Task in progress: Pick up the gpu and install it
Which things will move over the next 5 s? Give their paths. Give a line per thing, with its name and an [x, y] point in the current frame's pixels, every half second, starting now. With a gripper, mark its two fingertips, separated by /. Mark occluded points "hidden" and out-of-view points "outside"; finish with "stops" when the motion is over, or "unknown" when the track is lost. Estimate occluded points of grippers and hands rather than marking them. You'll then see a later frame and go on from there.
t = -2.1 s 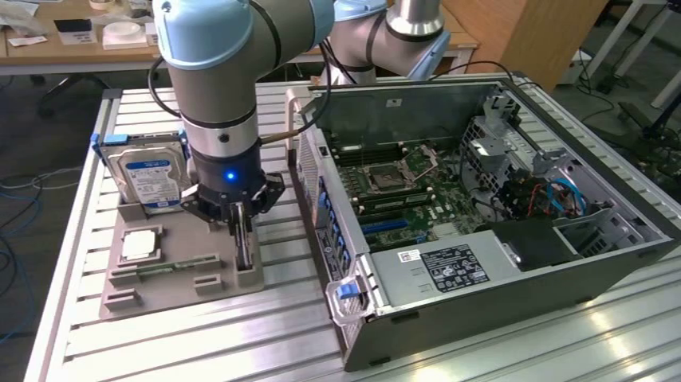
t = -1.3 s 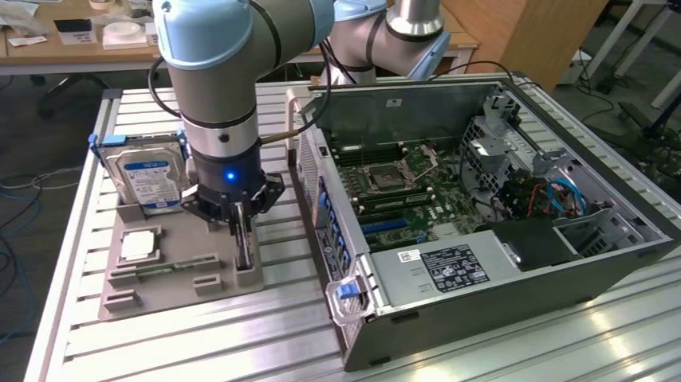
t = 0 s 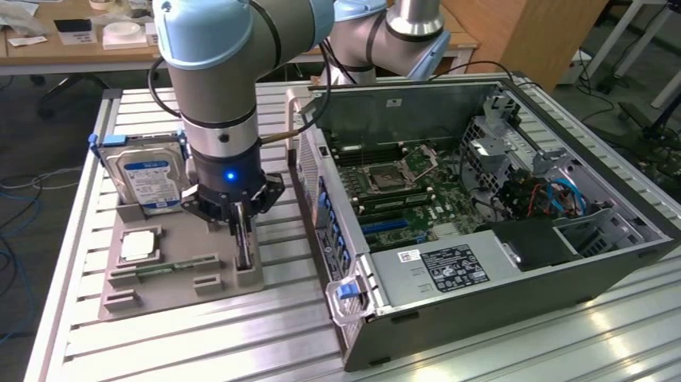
graphics card: [243, 237] [243, 237] [242, 235] [242, 233] [242, 230] [241, 226] [240, 221] [238, 215] stops
gripper: [245, 228]/[233, 230] [245, 228]/[233, 230] [245, 228]/[233, 230] [245, 225]/[232, 227] [244, 221]/[232, 224] [244, 217]/[231, 219] [243, 212]/[230, 214] [242, 207]/[229, 209] stops

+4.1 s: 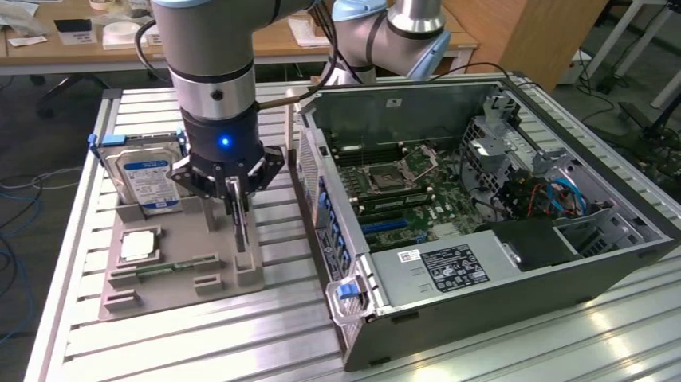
graphics card: [238, 215] [238, 215] [238, 213] [237, 211] [237, 209] [237, 206] [237, 204] [236, 201] [236, 198] [235, 195] [235, 193]
gripper: [242, 207]/[229, 209] [242, 206]/[229, 208] [242, 204]/[229, 206] [242, 202]/[228, 204] [241, 199]/[228, 201] [241, 197]/[228, 199] [241, 195]/[227, 197] [240, 192]/[227, 194] [240, 190]/[226, 192] [240, 187]/[226, 189] [239, 184]/[225, 186]

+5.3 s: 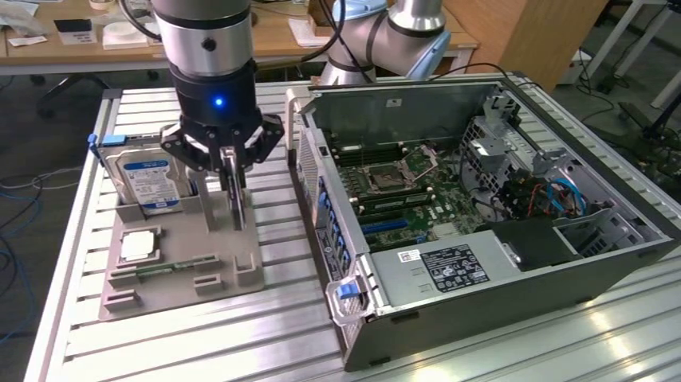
graphics card: [234, 191] [234, 192] [233, 192] [233, 193] [233, 191] [232, 189] [231, 185] [230, 178] [229, 172] [228, 164] [227, 155]
gripper: [239, 183]/[225, 185] [239, 182]/[225, 184] [240, 185]/[225, 187] [240, 185]/[226, 186] [240, 184]/[225, 185] [239, 182]/[225, 183] [239, 177]/[224, 178] [238, 171]/[223, 172] [237, 166]/[222, 167] [236, 160]/[221, 161] [236, 154]/[220, 155]

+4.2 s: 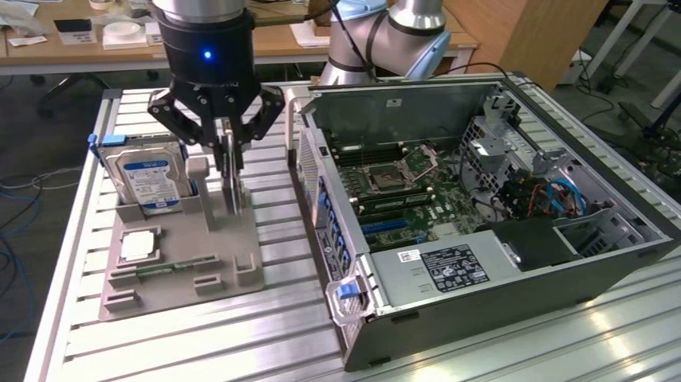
graphics card: [229, 170] [228, 161] [226, 151] [225, 142] [224, 133] [222, 123] [220, 110] [219, 104] stops
gripper: [237, 164]/[222, 165] [236, 158]/[221, 159] [235, 150]/[219, 151] [234, 142]/[218, 143] [233, 132]/[216, 133] [232, 121]/[215, 122] [230, 109]/[212, 110] [229, 103]/[211, 104] stops

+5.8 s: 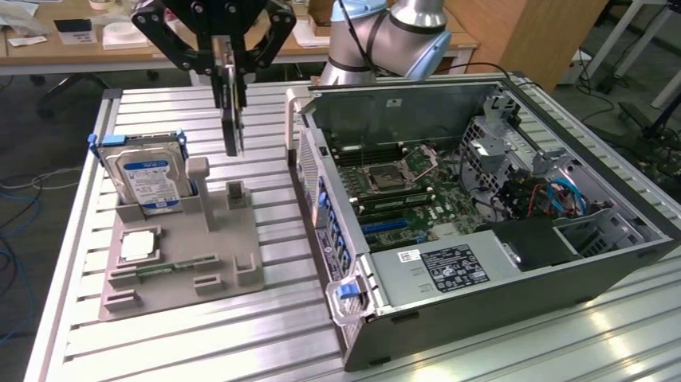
graphics card: [230, 101] [242, 100] [253, 99] [263, 98] [270, 98] [271, 98] [274, 97] [281, 97] [288, 96] [297, 95] [306, 95]
gripper: [238, 100]/[221, 101] [249, 99]/[232, 100] [260, 99]/[243, 99] [269, 98]/[253, 99] [276, 98]/[260, 98] [276, 97]/[260, 98] [278, 97]/[261, 98] [283, 97]/[267, 98] [292, 97]/[276, 97] [300, 96]/[284, 97] [308, 95]/[293, 96]

